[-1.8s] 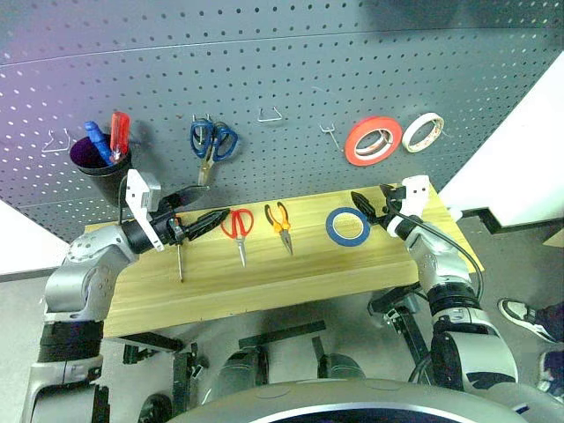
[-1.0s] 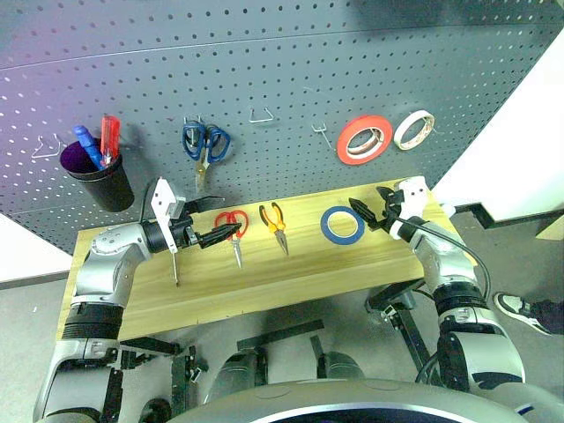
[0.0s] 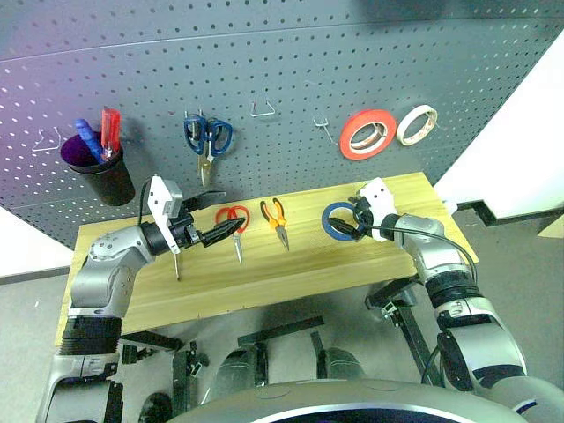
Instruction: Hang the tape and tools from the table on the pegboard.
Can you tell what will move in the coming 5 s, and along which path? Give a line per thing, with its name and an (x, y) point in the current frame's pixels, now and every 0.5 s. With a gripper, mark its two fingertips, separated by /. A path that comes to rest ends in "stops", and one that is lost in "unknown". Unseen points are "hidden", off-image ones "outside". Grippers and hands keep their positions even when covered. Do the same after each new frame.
blue tape roll: (343, 221) (345, 209) (346, 206) (347, 204) (348, 204) (348, 204) (353, 200) (361, 195) (372, 192) (382, 184) (375, 164)
orange-handled pliers: (277, 222) (276, 211) (276, 207) (277, 205) stops
red-handled scissors: (234, 230) (231, 219) (232, 215) (232, 213) stops
left gripper: (227, 192)/(246, 219) (225, 191)/(247, 217) (225, 193)/(247, 218) (225, 197)/(246, 223) (225, 202)/(245, 230) (226, 205)/(244, 234) (226, 202)/(244, 232) (226, 196)/(245, 228) (226, 192)/(244, 225) stops
right gripper: (328, 219)/(349, 199) (326, 230)/(346, 210) (326, 231)/(344, 211) (329, 228)/(343, 212) (334, 223)/(342, 214) (337, 220)/(342, 215) (339, 215)/(344, 209) (344, 205)/(351, 200) (354, 198)/(362, 195) (362, 188)/(371, 186) (354, 170)/(364, 167)

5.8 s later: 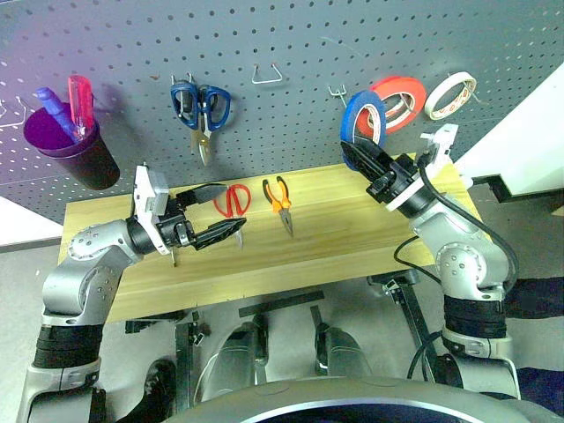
blue tape roll: (363, 130) (358, 126) (352, 118) (346, 113) (336, 112) (339, 113) (335, 111) (335, 111) (336, 110) (338, 105) (345, 99)
left gripper: (227, 186)/(247, 219) (223, 186)/(243, 219) (216, 187)/(236, 221) (208, 189)/(230, 222) (207, 189)/(230, 222) (206, 189)/(229, 223) (201, 192)/(224, 225) (186, 194)/(211, 226) (176, 195)/(204, 226) (177, 198)/(206, 229) (178, 203)/(207, 234)
right gripper: (341, 142)/(352, 137) (334, 140)/(345, 133) (326, 135)/(338, 128) (317, 134)/(332, 125) (305, 147)/(329, 130) (302, 169)/(329, 149) (282, 189)/(308, 175) (262, 196)/(287, 182) (261, 197)/(285, 182) (262, 196)/(285, 183) (264, 200)/(287, 189)

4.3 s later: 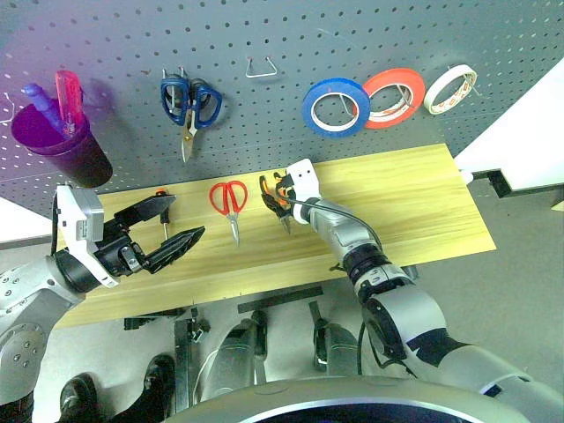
blue tape roll: (336, 108) (342, 101) (346, 97) (346, 96) (345, 96) (346, 96) (346, 96) (345, 96) (346, 97) (345, 99) (343, 105)
orange-handled pliers: (278, 201) (279, 197) (281, 193) (280, 191) (279, 189) (279, 189) (294, 197) (309, 192) (311, 178) (314, 149) (314, 106)
left gripper: (176, 197)/(205, 227) (177, 201)/(207, 232) (179, 202)/(208, 234) (179, 201)/(208, 232) (178, 199)/(208, 231) (180, 198)/(210, 230) (178, 189)/(207, 221) (177, 178)/(206, 207) (177, 162)/(207, 190) (176, 151)/(206, 180) (174, 153)/(205, 182)
right gripper: (262, 195)/(284, 181) (263, 199)/(286, 187) (266, 198)/(287, 190) (270, 197)/(286, 190) (274, 197)/(285, 190) (274, 196)/(285, 189) (284, 201)/(301, 192) (297, 196)/(318, 187) (299, 180)/(320, 172) (301, 151)/(325, 143) (299, 109)/(327, 99)

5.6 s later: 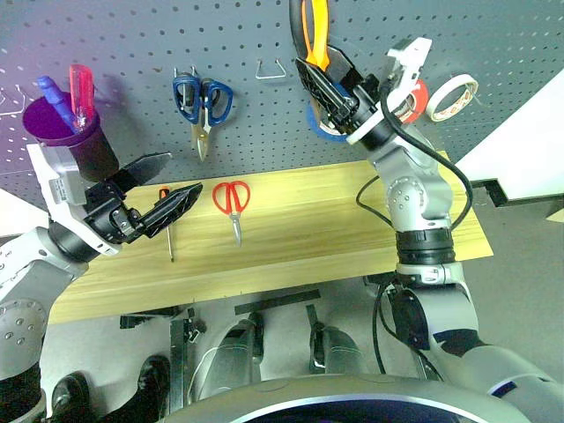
orange-handled pliers: (314, 55) (299, 37) (282, 21) (267, 7) (264, 36) (269, 44) (273, 57) (267, 63) stops
left gripper: (172, 154)/(203, 184) (169, 159)/(201, 187) (168, 161)/(200, 189) (167, 164)/(200, 192) (167, 164)/(201, 192) (169, 164)/(203, 192) (170, 166)/(203, 193) (174, 168)/(207, 195) (177, 168)/(209, 195) (180, 167)/(211, 195) (188, 167)/(217, 193)
right gripper: (296, 59)/(329, 46) (279, 32)/(312, 24) (260, 14)/(296, 11) (245, 0)/(280, 0) (243, 33)/(279, 21) (251, 43)/(285, 29) (255, 56)/(288, 44) (241, 63)/(287, 43) (250, 50)/(293, 33) (272, 26)/(309, 16) (312, 181)/(327, 144)

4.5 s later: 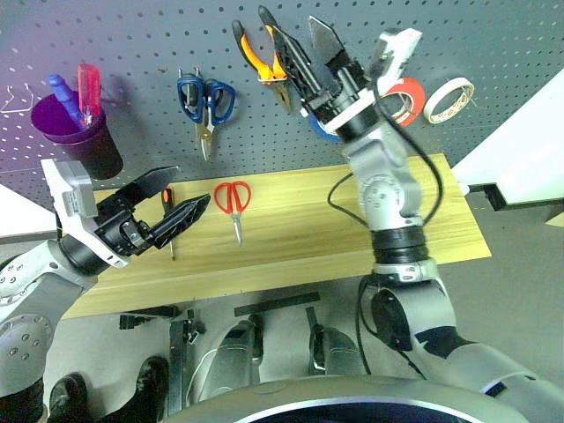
left gripper: (180, 167)/(211, 195) (188, 167)/(217, 193) (174, 178)/(208, 195) (182, 191)/(217, 203) (191, 204)/(226, 210) (197, 214)/(231, 218) (218, 213)/(251, 215) (221, 218)/(253, 220) (226, 220)/(254, 221) (230, 221)/(246, 222) (234, 222)/(239, 222)
right gripper: (272, 26)/(309, 16) (312, 181)/(327, 144) (344, 218)/(349, 177) (363, 213)/(365, 172) (381, 208)/(380, 167) (397, 203)/(393, 161) (395, 198)/(391, 161) (394, 196)/(390, 158) (394, 199)/(388, 159) (397, 197)/(392, 157) (400, 196)/(396, 154)

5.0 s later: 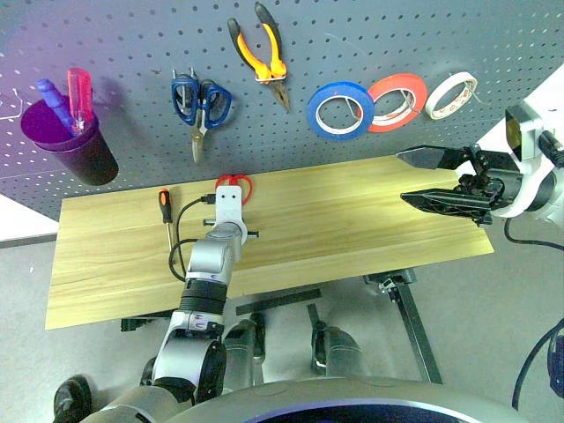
red-handled scissors: (235, 204) (228, 200) (221, 196) (213, 192) (243, 194) (258, 173) (248, 153) (223, 138) (211, 128) (192, 131) (183, 134)
left gripper: (234, 222)/(239, 222) (226, 220)/(231, 220) (217, 216)/(222, 218) (207, 213)/(212, 215) (234, 215)/(240, 217) (242, 195)/(249, 198) (229, 177)/(235, 180) (203, 165)/(210, 167) (190, 158)/(198, 159) (173, 161)/(181, 164) (166, 164)/(174, 164)
right gripper: (400, 196)/(396, 154) (398, 194)/(394, 154) (396, 192)/(393, 153) (394, 190)/(391, 152) (393, 190)/(391, 152) (390, 189)/(388, 152) (398, 189)/(392, 151) (409, 189)/(398, 149) (442, 175)/(424, 130) (443, 178)/(427, 133) (446, 179)/(430, 134)

